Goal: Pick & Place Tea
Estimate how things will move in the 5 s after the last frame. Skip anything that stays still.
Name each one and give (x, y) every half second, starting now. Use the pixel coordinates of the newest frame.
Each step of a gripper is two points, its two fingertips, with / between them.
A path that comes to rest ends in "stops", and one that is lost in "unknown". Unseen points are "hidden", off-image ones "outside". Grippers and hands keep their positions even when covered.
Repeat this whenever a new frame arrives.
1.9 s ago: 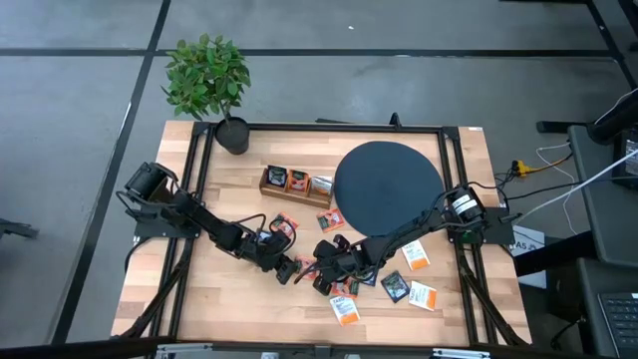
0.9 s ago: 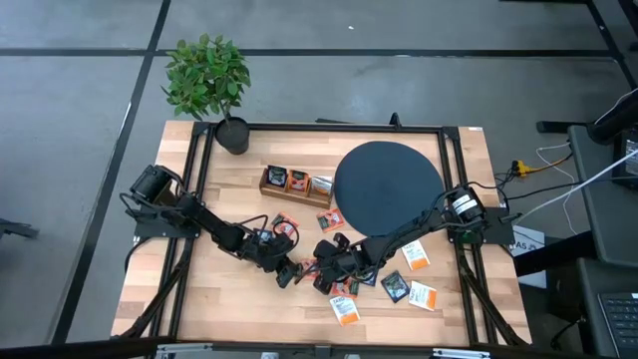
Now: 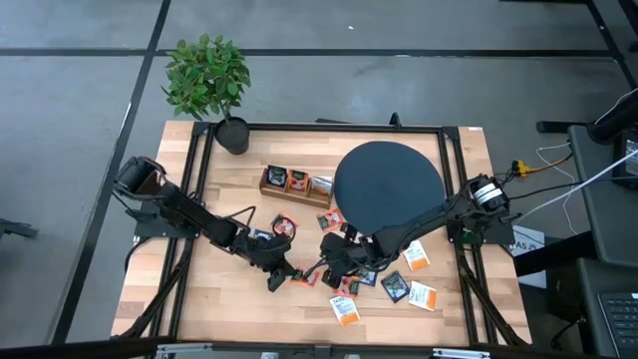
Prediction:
red tea packet: (304, 277) (298, 261) (293, 243) (294, 201) (295, 186) stops
robot's left gripper: (297, 274)/(297, 274) (287, 255)/(287, 255) (285, 241)/(285, 241) (286, 203)/(286, 203) (287, 180)/(287, 180) (292, 180)/(292, 180) stops
robot's right gripper: (321, 257)/(322, 255) (315, 257)/(315, 257) (323, 252)/(323, 252) (328, 244)/(328, 243) stops

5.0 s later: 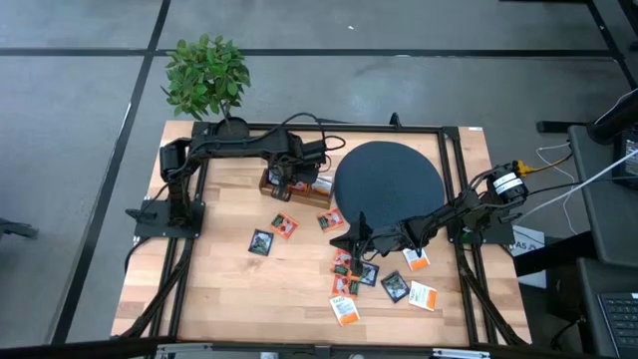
robot's left gripper: (293, 179)/(293, 179) (292, 180)/(292, 180) (292, 177)/(292, 177) (293, 175)/(292, 179) (300, 164)/(298, 168) (289, 166)/(289, 167) (278, 197)/(278, 197) (275, 223)/(275, 224) (278, 230)/(277, 231) (284, 234)/(284, 234) (298, 255)/(298, 255)
robot's right gripper: (330, 243)/(330, 242) (330, 243)/(330, 242) (330, 243)/(330, 242) (330, 243)/(330, 242) (330, 243)/(330, 242) (330, 244)/(330, 242) (330, 244)/(330, 242) (329, 243)/(329, 241) (326, 256)/(326, 255) (354, 279)/(354, 279) (357, 280)/(358, 279)

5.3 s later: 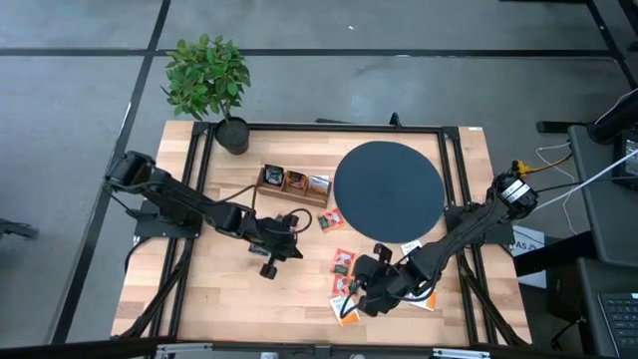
red tea packet: (345, 286) (345, 286) (345, 286) (345, 286) (345, 286) (344, 287) (342, 286) (344, 274) (348, 262) (339, 255) (331, 252)
robot's left gripper: (303, 258)/(302, 258) (300, 265)/(300, 265) (294, 271)/(294, 271) (293, 271)/(293, 271) (293, 271)/(293, 271) (293, 271)/(293, 271) (292, 271)/(292, 271) (295, 265)/(295, 266) (307, 249)/(305, 257) (314, 241)/(310, 256) (313, 235)/(310, 250)
robot's right gripper: (355, 282)/(355, 280) (357, 293)/(358, 292) (355, 302)/(361, 296) (349, 299)/(361, 292) (345, 299)/(357, 294) (348, 295)/(356, 293) (352, 292)/(352, 292) (359, 279)/(359, 279) (359, 267)/(359, 267) (350, 257)/(350, 257) (336, 248)/(336, 248)

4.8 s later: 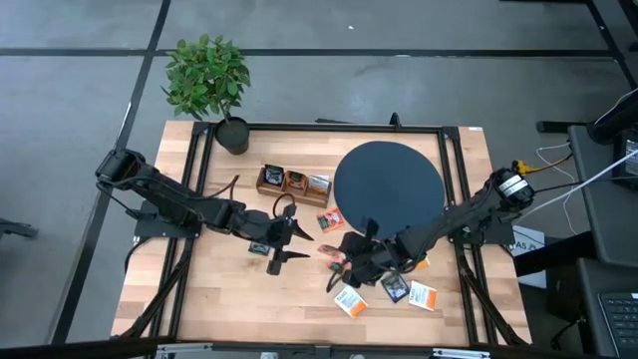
robot's left gripper: (314, 241)/(310, 256) (315, 235)/(312, 250) (317, 238)/(314, 253) (317, 239)/(315, 253) (321, 238)/(318, 251) (323, 239)/(322, 246) (319, 243)/(319, 246) (312, 238)/(311, 243) stops

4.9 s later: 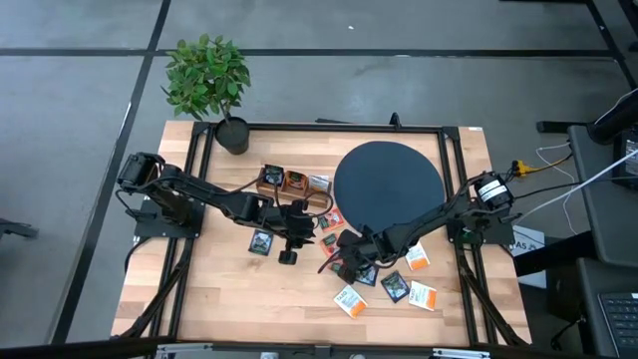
red tea packet: (332, 246) (332, 246) (332, 246) (332, 246) (332, 246) (332, 246) (332, 247) (333, 248) (323, 241) (301, 209) (293, 189)
robot's left gripper: (315, 237)/(314, 243) (317, 235)/(316, 240) (318, 233)/(318, 239) (324, 234)/(324, 242) (324, 234)/(324, 242) (326, 240)/(326, 246) (326, 243)/(326, 244) (326, 246)/(326, 246) (319, 235)/(319, 235) (286, 205)/(285, 205) (285, 185)/(285, 185)
robot's right gripper: (340, 256)/(340, 256) (340, 256)/(340, 256) (341, 256)/(341, 256) (341, 256)/(341, 256) (340, 256)/(340, 256) (340, 256)/(340, 256) (340, 256)/(340, 256) (338, 259)/(340, 255) (340, 244)/(342, 240) (343, 248)/(343, 248) (342, 235)/(343, 234)

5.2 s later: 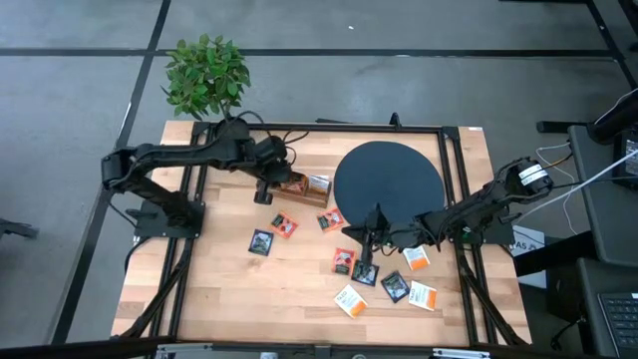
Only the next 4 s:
robot's left gripper: (285, 182)/(285, 182) (289, 178)/(289, 178) (288, 177)/(288, 177) (290, 178)/(290, 178) (289, 179)/(289, 179) (291, 178)/(290, 180) (296, 173)/(295, 179) (289, 174)/(288, 179) (287, 201)/(287, 201)

